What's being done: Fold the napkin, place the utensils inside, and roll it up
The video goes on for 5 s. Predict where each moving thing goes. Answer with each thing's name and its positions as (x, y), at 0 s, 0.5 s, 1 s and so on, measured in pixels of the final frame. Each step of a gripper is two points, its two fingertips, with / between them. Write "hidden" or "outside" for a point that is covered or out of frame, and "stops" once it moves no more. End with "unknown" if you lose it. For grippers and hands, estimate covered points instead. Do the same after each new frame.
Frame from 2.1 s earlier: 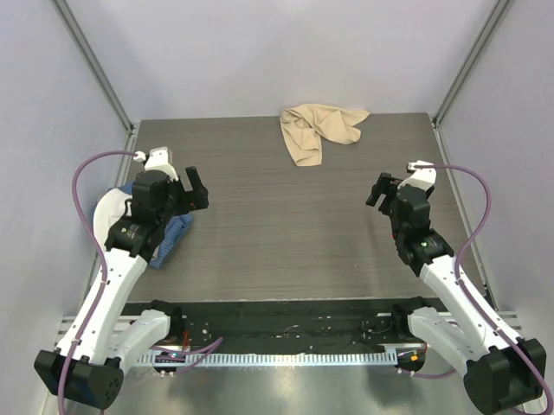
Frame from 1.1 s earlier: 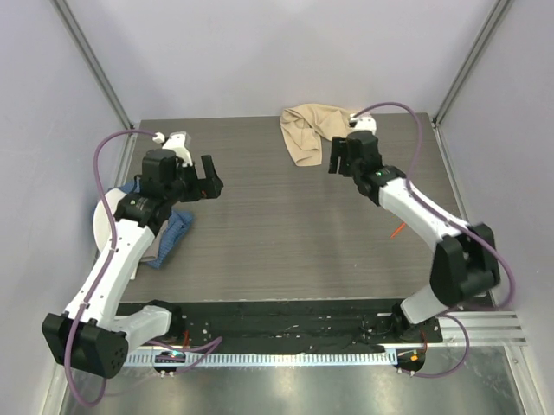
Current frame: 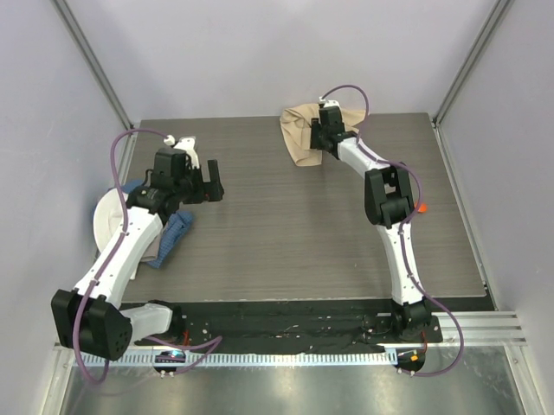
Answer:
beige cloth napkin: (318, 131) (318, 131) (314, 138) (270, 214) (268, 213) (271, 210) (271, 210) (271, 190) (276, 161) (292, 165) (290, 187)
robot's left gripper: (193, 192)/(223, 190) (193, 193)/(223, 191) (197, 193)/(225, 189) (214, 216)/(236, 205) (216, 222)/(239, 213) (225, 221)/(246, 216) (228, 220)/(244, 216) (240, 212)/(240, 212) (227, 101)/(227, 101) (220, 186)/(230, 181) (223, 206)/(241, 199)
robot's right gripper: (311, 143)/(321, 143) (311, 146)/(315, 146) (298, 153)/(298, 153) (254, 213)/(267, 206) (284, 225)/(300, 221) (284, 247)/(299, 244) (280, 251)/(294, 248) (290, 246)/(290, 246) (344, 128)/(344, 128) (377, 173)/(377, 173) (373, 200)/(373, 200)

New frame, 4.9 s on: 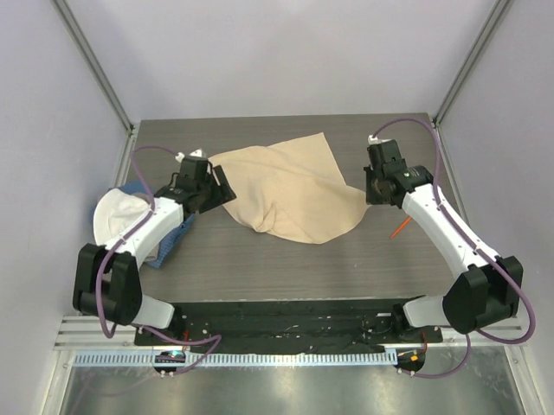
beige cloth napkin: (290, 188) (287, 187) (287, 187) (287, 187) (288, 188) (288, 190) (285, 196) (287, 200) (287, 201) (285, 205) (282, 209)
robot's left gripper: (218, 204)/(235, 196) (256, 202)/(274, 201) (265, 202)/(280, 204) (270, 205)/(277, 206) (268, 210)/(268, 210) (260, 230)/(260, 230) (248, 250)/(255, 252) (227, 222)/(256, 220) (222, 213)/(247, 202) (213, 214)/(235, 200) (214, 204)/(236, 189)
robot's right gripper: (374, 199)/(374, 199) (368, 199)/(368, 199) (366, 201)/(366, 201) (366, 202)/(366, 202) (371, 201)/(371, 201) (376, 202)/(376, 202) (381, 200)/(381, 200) (377, 197)/(389, 197) (330, 211)/(347, 210) (310, 234)/(325, 231) (287, 251)/(303, 247)

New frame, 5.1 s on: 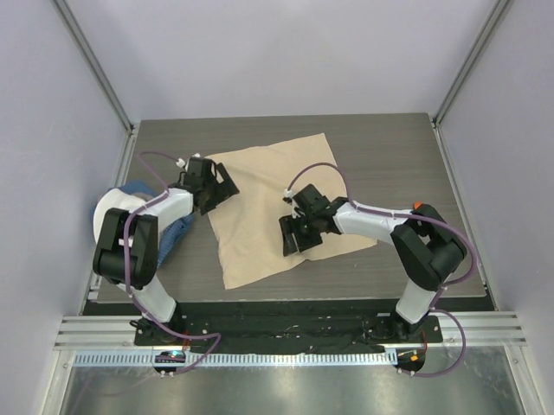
beige cloth napkin: (282, 209) (282, 209) (282, 209) (289, 205) (295, 200) (295, 200) (295, 200) (295, 200) (295, 200) (291, 199) (284, 198)
robot's left gripper: (215, 205)/(237, 191) (215, 209)/(237, 194) (212, 209)/(235, 196) (216, 194)/(239, 182) (210, 179)/(236, 169) (201, 180)/(229, 174) (203, 181)/(231, 175) stops
robot's right gripper: (285, 253)/(300, 249) (277, 188)/(294, 184) (301, 180)/(317, 179) (315, 169)/(331, 171) (321, 164)/(337, 165) (364, 197)/(380, 201) (380, 219)/(392, 224) (382, 226)/(393, 229) (383, 226)/(387, 228) (378, 226)/(378, 226) (326, 189)/(326, 189)

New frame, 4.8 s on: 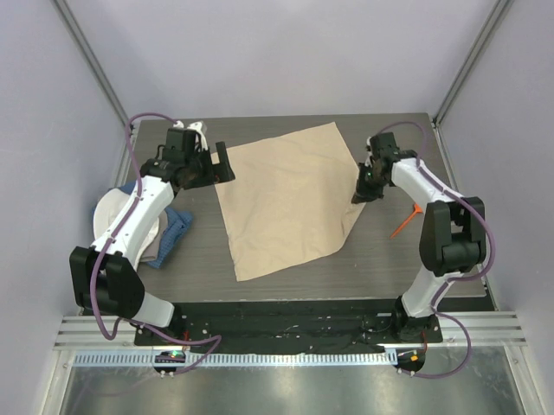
beige cloth napkin: (287, 199) (280, 196) (276, 195) (276, 195) (276, 195) (276, 195) (276, 195) (273, 193) (265, 188) (262, 186) (260, 184)
robot's left gripper: (206, 182)/(234, 176) (212, 184)/(239, 178) (241, 198)/(264, 195) (262, 184)/(276, 184) (264, 185)/(273, 185) (266, 188)/(273, 188) (271, 186)/(271, 186) (266, 177)/(266, 177) (234, 151)/(234, 151) (223, 153)/(223, 153) (217, 149)/(217, 149)
robot's right gripper: (354, 202)/(354, 202) (288, 184)/(288, 184) (290, 171)/(302, 175) (330, 163)/(342, 167) (334, 170)/(346, 174) (334, 175)/(347, 179) (335, 176)/(348, 180) (336, 178)/(349, 181) (341, 179)/(355, 183) stops

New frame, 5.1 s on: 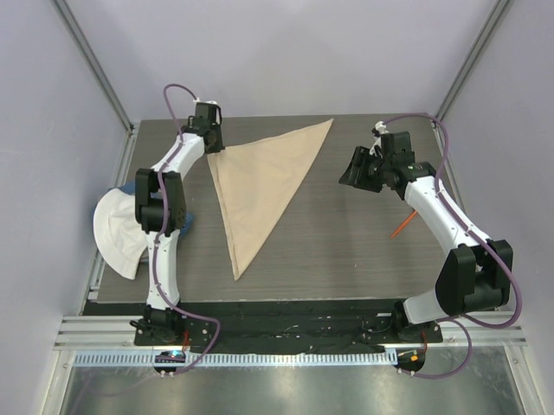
orange plastic spoon: (409, 220) (409, 220) (409, 220) (409, 220) (409, 220) (409, 220) (409, 220) (411, 219) (368, 210) (296, 191) (281, 182)
robot's left gripper: (216, 149)/(216, 149) (213, 151)/(213, 151) (211, 154)/(211, 154) (211, 154)/(211, 154) (198, 156)/(219, 154) (179, 145)/(207, 137) (189, 175)/(214, 167) (192, 175)/(218, 167) (194, 173)/(219, 165) stops
robot's right gripper: (341, 181)/(354, 185) (341, 183)/(355, 187) (341, 184)/(355, 188) (341, 184)/(355, 188) (358, 188)/(373, 194) (406, 202)/(421, 211) (405, 218)/(417, 225) (412, 216)/(417, 219) (358, 203)/(358, 203) (283, 183)/(283, 183) (284, 177)/(284, 178)

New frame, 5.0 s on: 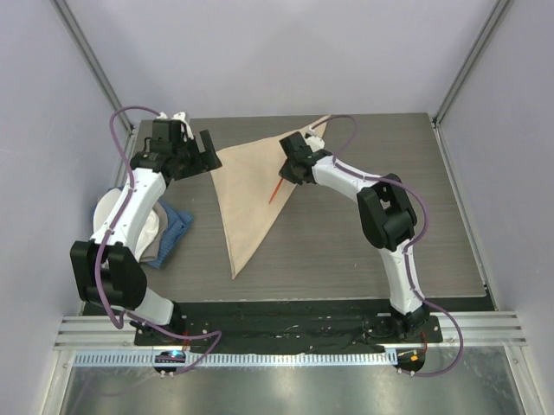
beige cloth napkin: (257, 182) (257, 182) (257, 182) (257, 182) (257, 182) (257, 182) (259, 183) (261, 185) (266, 187) (275, 189) (276, 189)
orange plastic spoon: (281, 182) (284, 188) (284, 188) (284, 188) (284, 188) (284, 188) (285, 191) (285, 194) (289, 199) (296, 205) (296, 205)
robot's right gripper: (284, 177)/(284, 177) (284, 184)/(287, 186) (277, 176)/(288, 182) (320, 142)/(329, 150) (317, 141)/(323, 147) (316, 139)/(320, 143) (316, 140)/(318, 142) (320, 143)/(321, 143) (348, 167)/(349, 168) (370, 164)/(381, 177) (379, 165)/(388, 177)

